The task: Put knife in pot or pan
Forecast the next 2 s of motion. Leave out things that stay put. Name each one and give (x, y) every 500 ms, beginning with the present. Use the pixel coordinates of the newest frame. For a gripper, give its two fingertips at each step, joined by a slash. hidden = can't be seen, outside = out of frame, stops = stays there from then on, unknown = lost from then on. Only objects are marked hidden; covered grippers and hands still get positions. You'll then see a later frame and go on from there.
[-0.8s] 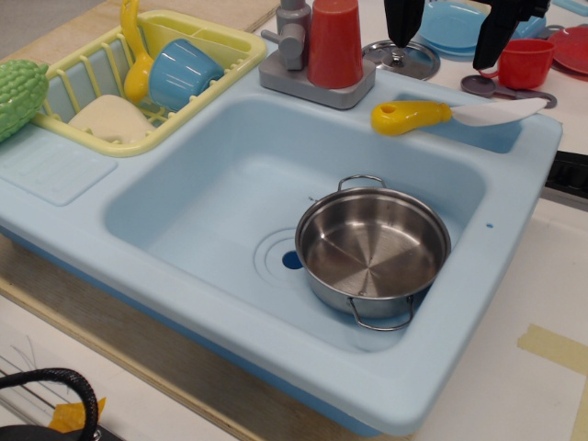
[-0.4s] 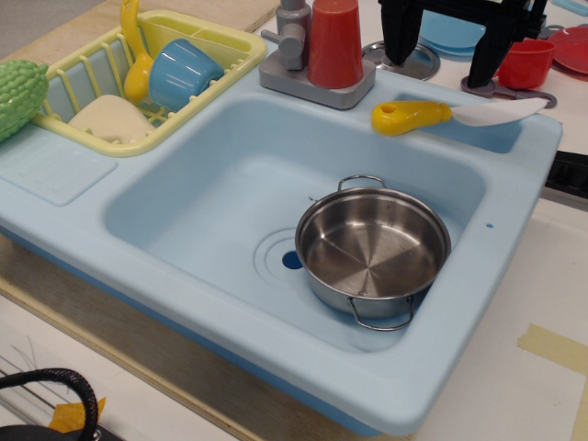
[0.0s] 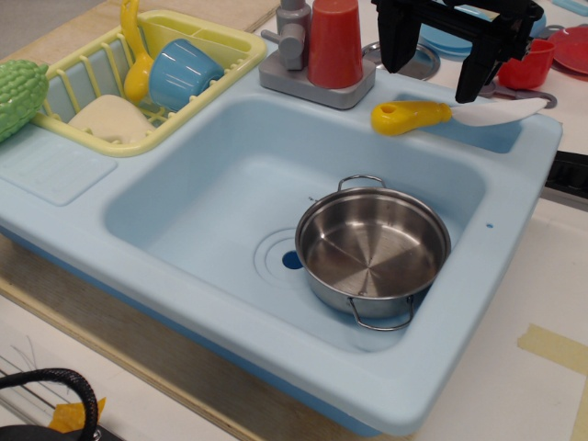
toy knife with yellow handle: (455, 116) (455, 116) (443, 111) (436, 129) (432, 140)
black robot gripper: (392, 72)/(465, 102) (386, 88)/(453, 119) (386, 107)/(442, 134) (413, 124)/(445, 140) (430, 134)/(447, 143)

